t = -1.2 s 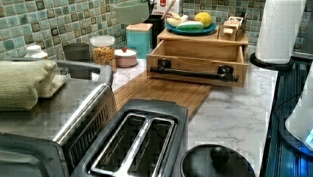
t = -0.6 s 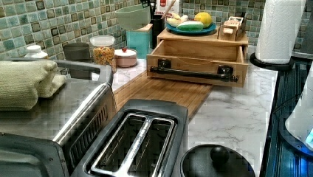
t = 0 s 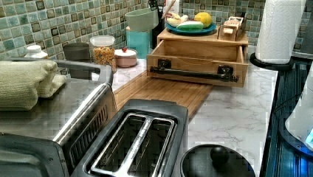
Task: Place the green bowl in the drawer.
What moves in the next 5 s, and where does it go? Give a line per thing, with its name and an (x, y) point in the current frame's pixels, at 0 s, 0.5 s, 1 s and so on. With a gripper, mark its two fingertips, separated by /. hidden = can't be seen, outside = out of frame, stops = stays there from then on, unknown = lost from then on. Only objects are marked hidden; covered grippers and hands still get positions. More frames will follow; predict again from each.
green bowl: (142, 20) (162, 21) (180, 24) (184, 27) (184, 38) (188, 55) (193, 61) stops
black robot gripper: (156, 17)/(159, 18) (175, 20)/(178, 21) (192, 25)/(195, 26) (196, 30)/(199, 30) (196, 40)/(199, 41) (200, 56)/(203, 56) (200, 61)/(208, 61) (199, 61)/(212, 60) (197, 59)/(214, 57) (195, 57)/(217, 54) (194, 56)/(217, 54)

